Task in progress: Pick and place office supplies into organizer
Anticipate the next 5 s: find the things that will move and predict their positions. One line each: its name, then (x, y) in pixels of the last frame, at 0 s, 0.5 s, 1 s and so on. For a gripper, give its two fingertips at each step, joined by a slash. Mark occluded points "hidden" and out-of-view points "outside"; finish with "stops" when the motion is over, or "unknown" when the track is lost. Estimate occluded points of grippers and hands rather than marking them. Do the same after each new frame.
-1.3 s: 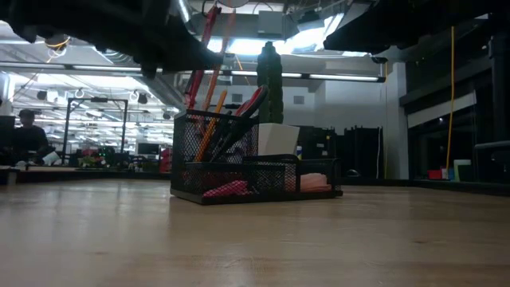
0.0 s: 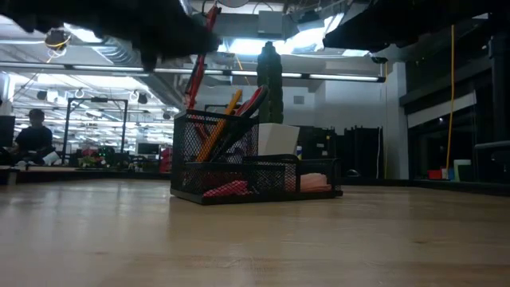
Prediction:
robot's left gripper: (219, 52)/(222, 47) outside outside (157, 36)/(157, 36) (145, 53)/(145, 53) (146, 75)/(146, 75) stops
robot's right gripper: (327, 41)/(324, 45) (338, 1)/(337, 3) outside (399, 14)/(399, 14) (416, 33)/(416, 33) (419, 46)/(419, 46) (417, 39)/(417, 39) (423, 55)/(422, 55) (424, 55)/(421, 56) (408, 65)/(406, 67) (407, 66)/(406, 67)

